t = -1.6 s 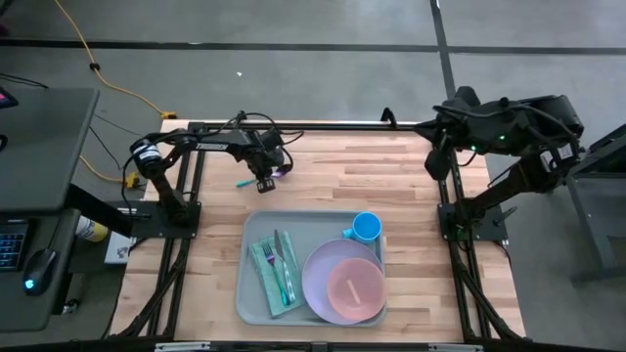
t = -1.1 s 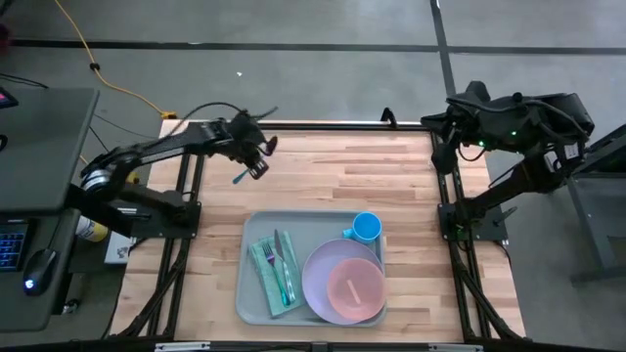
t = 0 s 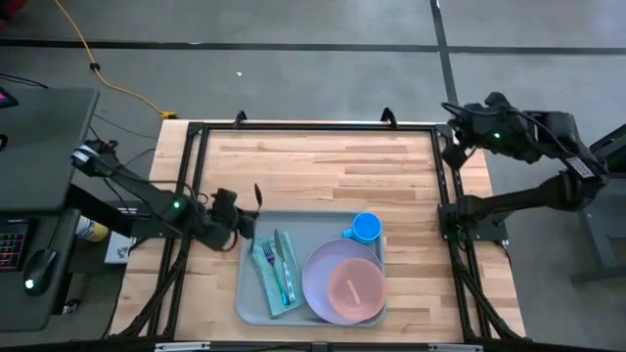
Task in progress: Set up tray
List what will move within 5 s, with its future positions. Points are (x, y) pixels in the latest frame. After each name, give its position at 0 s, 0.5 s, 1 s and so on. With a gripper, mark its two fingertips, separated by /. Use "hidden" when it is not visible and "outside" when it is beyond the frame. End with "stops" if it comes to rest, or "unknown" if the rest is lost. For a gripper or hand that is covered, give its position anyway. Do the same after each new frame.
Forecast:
iridescent spoon: (255, 217) (266, 223) (276, 229) (281, 228) (272, 227) (260, 239) (255, 260) (250, 275) (251, 275) (251, 276) (260, 278)
robot's left gripper: (258, 212)/(258, 212) (275, 239)/(275, 239) (281, 234)/(281, 235) (288, 217)/(288, 218) (272, 219)/(272, 219) (258, 231)/(258, 231) (258, 260)/(259, 260) (254, 263)/(254, 263) (262, 257)/(263, 257) (251, 267)/(252, 267) (262, 275)/(263, 275)
robot's right gripper: (446, 123)/(446, 123) (440, 147)/(440, 147) (436, 152)/(436, 152) (436, 152)/(436, 152) (434, 155)/(434, 155) (434, 159)/(434, 159) stops

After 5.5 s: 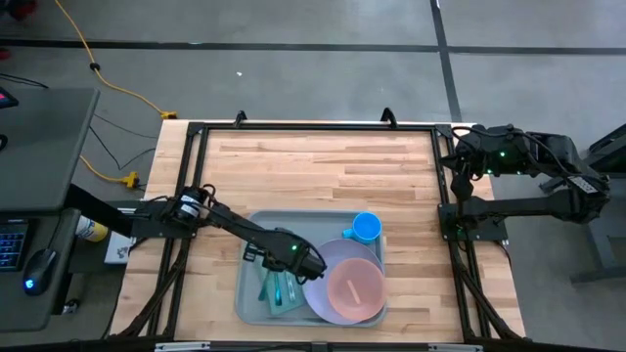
robot's left gripper: (271, 262)/(271, 262) (269, 262)/(269, 262) (273, 262)/(278, 263) (262, 251)/(269, 254) (266, 253)/(266, 253) (265, 255)/(265, 255) (264, 259)/(264, 259) (263, 260)/(263, 260) (263, 249)/(263, 250) (269, 249)/(269, 249) (267, 242)/(267, 243)

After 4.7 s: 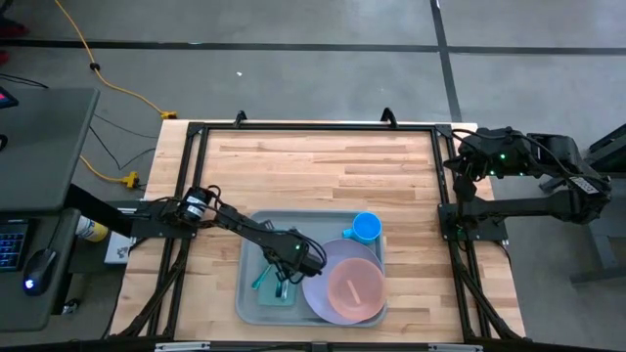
robot's left gripper: (270, 249)/(270, 249) (270, 230)/(271, 230) (254, 194)/(255, 195) (229, 187)/(229, 187) (220, 189)/(222, 192) (217, 180)/(218, 183) (210, 174)/(211, 176) stops
robot's right gripper: (442, 165)/(442, 165) (441, 165)/(441, 165) (425, 166)/(425, 166) (349, 198)/(349, 198) (314, 209)/(314, 209) (295, 220)/(295, 220) (273, 238)/(273, 238) (282, 241)/(282, 241) (280, 250)/(276, 241) (286, 202)/(287, 195) (341, 173)/(341, 173)

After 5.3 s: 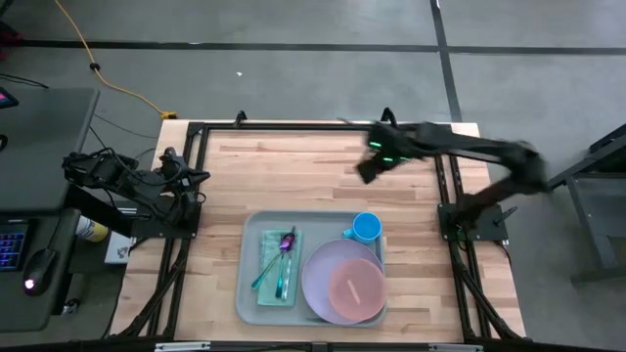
iridescent spoon: (274, 262) (274, 262) (274, 262) (274, 262) (274, 262) (274, 262) (275, 264) (276, 267) (280, 270) (291, 269) (297, 267)
iridescent fork: (282, 266) (282, 266) (282, 266) (282, 266) (282, 266) (282, 266) (282, 268) (283, 271) (287, 274) (299, 273) (305, 270)
table knife: (289, 263) (289, 263) (289, 263) (289, 263) (289, 263) (289, 263) (289, 265) (291, 268) (295, 270) (306, 268) (312, 267)
green napkin: (280, 268) (280, 268) (280, 268) (280, 268) (280, 268) (280, 268) (280, 270) (281, 273) (285, 276) (296, 274) (302, 273)
grey tray: (311, 268) (311, 268) (311, 268) (311, 268) (311, 268) (311, 268) (313, 269) (314, 271) (320, 273) (330, 272) (336, 270)
purple plate: (342, 282) (342, 282) (342, 282) (342, 282) (342, 282) (342, 282) (344, 282) (346, 284) (351, 284) (362, 283) (367, 282)
pink bowl: (356, 289) (356, 289) (356, 289) (356, 289) (356, 289) (356, 289) (358, 290) (360, 291) (365, 291) (376, 289) (382, 289)
blue cup: (365, 228) (365, 228) (365, 228) (365, 228) (365, 228) (363, 227) (362, 227) (363, 228) (366, 228) (376, 227) (382, 226)
robot's right gripper: (369, 166)/(369, 166) (405, 217)/(405, 217) (392, 241)/(392, 241) (382, 243)/(388, 242) (379, 238)/(385, 237) (374, 240)/(380, 239) (375, 242)/(378, 242) (377, 242)/(378, 241) (383, 240)/(384, 240) (396, 238)/(397, 238) (400, 238)/(401, 238)

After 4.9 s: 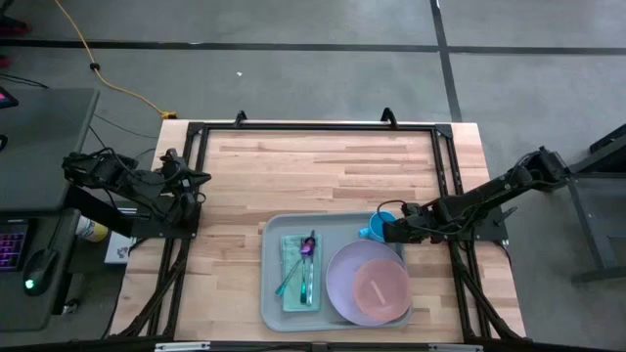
robot's right gripper: (401, 238)/(402, 238) (401, 236)/(403, 236) (396, 236)/(399, 236) (392, 223)/(393, 223) (354, 182)/(354, 182) (297, 230)/(297, 229) (291, 243)/(291, 243) (297, 250)/(297, 250) (293, 260)/(293, 260) (289, 274)/(289, 274) (286, 278)/(286, 278)

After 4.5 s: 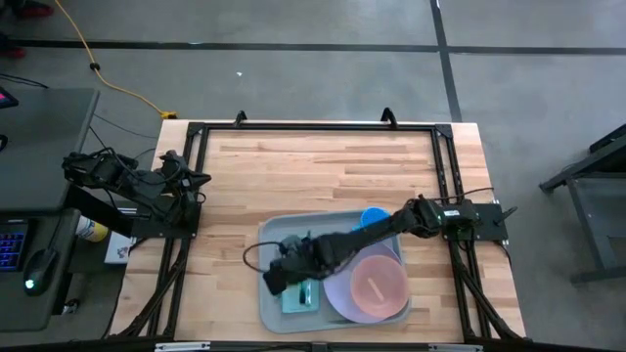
robot's left gripper: (211, 177)/(212, 179) (211, 177)/(212, 180) (212, 184)/(212, 187) (212, 185)/(212, 189) (212, 186)/(212, 190) stops
robot's right gripper: (289, 274)/(289, 274) (286, 278)/(286, 278) (283, 268)/(289, 268) (285, 262)/(293, 263) (287, 263)/(294, 263) (287, 265)/(294, 266) (290, 266)/(294, 266) (289, 266)/(293, 267) (289, 267)/(291, 267) (285, 266)/(285, 266) (275, 266)/(275, 266)

